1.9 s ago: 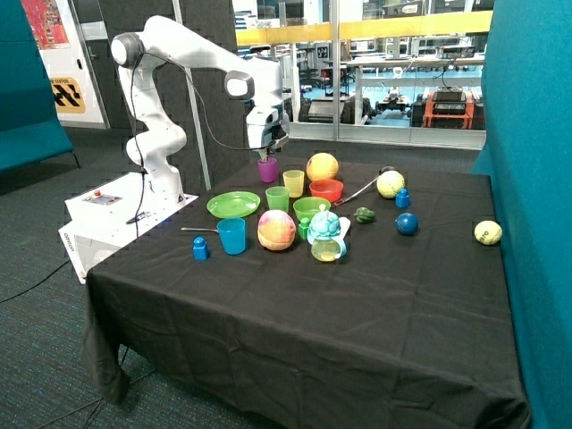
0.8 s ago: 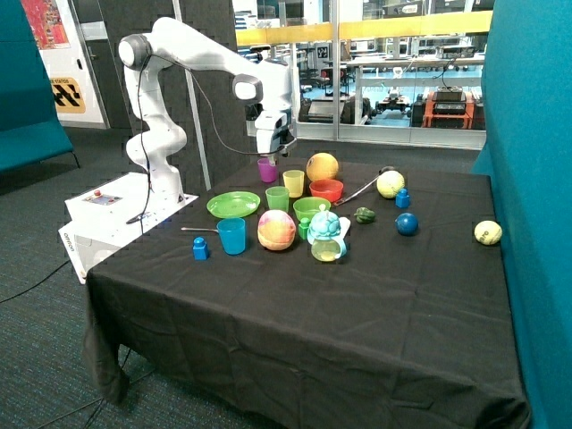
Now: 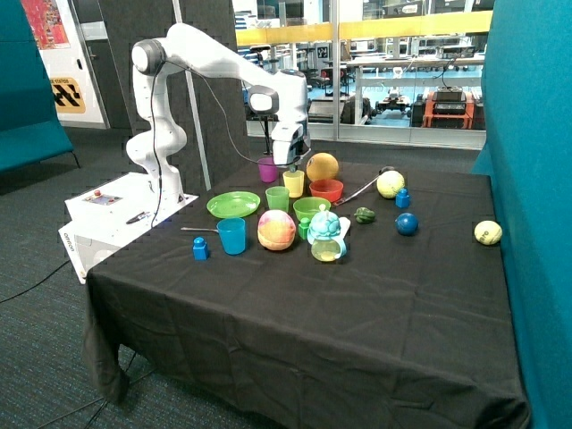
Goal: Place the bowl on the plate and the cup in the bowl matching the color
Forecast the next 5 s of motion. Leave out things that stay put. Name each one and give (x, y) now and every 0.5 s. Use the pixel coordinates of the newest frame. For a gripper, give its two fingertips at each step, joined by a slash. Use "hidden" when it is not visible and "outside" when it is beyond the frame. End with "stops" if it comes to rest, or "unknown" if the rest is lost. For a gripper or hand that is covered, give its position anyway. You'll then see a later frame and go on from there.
gripper: (295, 172)/(295, 172) (302, 180)/(302, 180) (308, 183)/(308, 183) (309, 187)/(310, 185) (306, 190)/(313, 182) (306, 196)/(314, 187) (306, 201)/(314, 192) (308, 204)/(313, 198) stops

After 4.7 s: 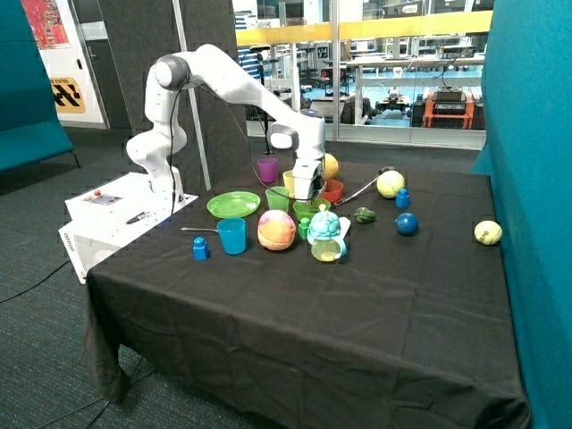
green bowl: (312, 210) (307, 210) (303, 211) (303, 209) (307, 197) (303, 177) (283, 166) (264, 172) (246, 178) (230, 184) (228, 194)
gripper: (310, 206)/(313, 202) (310, 205)/(313, 202) (310, 204)/(310, 203) (308, 202)/(308, 201) (313, 186)/(313, 186) (310, 165)/(310, 165) (285, 152)/(285, 151) (260, 150)/(260, 149) (244, 158)/(244, 158) (236, 175)/(236, 175) (234, 183)/(234, 183)

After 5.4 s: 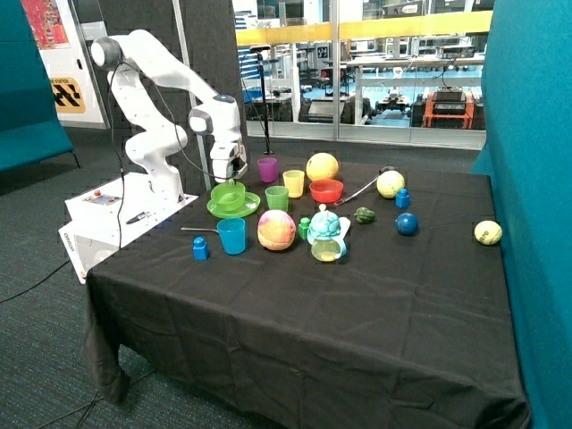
gripper: (234, 186)/(234, 186) (235, 189)/(235, 188) (236, 189)/(236, 189) (235, 191)/(238, 186) (236, 188)/(241, 181) (248, 180)/(252, 173) (260, 173)/(262, 168) (269, 173)/(271, 169) (273, 179)/(275, 174) (274, 183)/(277, 178) (275, 188)/(278, 183)

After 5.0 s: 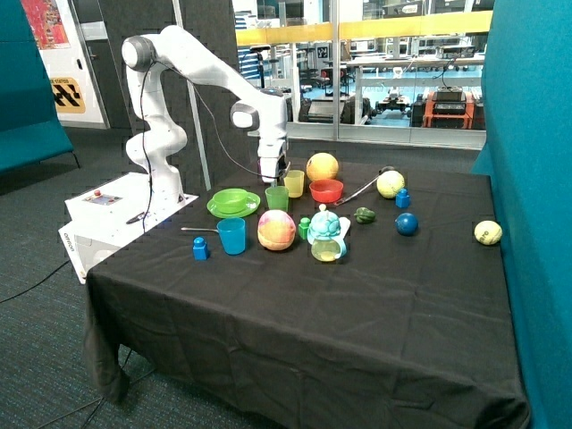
green cup: (278, 199) (278, 199) (278, 199) (279, 200) (279, 200) (281, 198) (281, 187) (268, 178) (251, 174) (237, 176) (229, 183)
gripper: (275, 188)/(278, 183) (277, 191)/(280, 186) (280, 193)/(282, 189) (281, 194)/(283, 190) (283, 193)/(283, 192) (284, 191)/(284, 190) (284, 179)/(284, 179) (272, 168)/(272, 168) (253, 165)/(254, 165) (240, 168)/(240, 168) (232, 176)/(233, 175)

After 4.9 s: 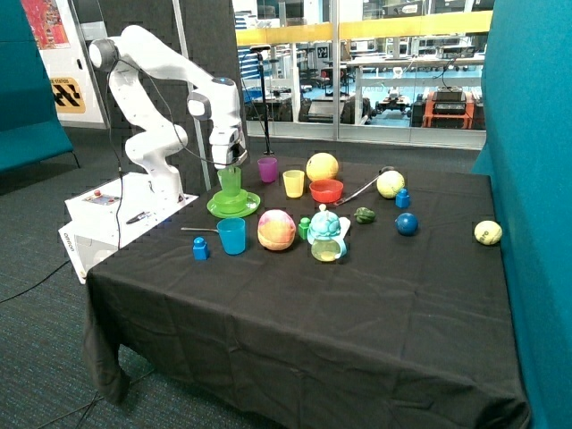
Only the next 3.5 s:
green cup: (230, 181) (227, 190) (229, 193) stops
gripper: (233, 174)/(233, 174) (231, 182)/(232, 182) (232, 185)/(233, 185) (234, 185)/(234, 185) (233, 187)/(236, 183) (235, 181)/(239, 175) (235, 173)/(240, 167) (231, 171)/(236, 165)

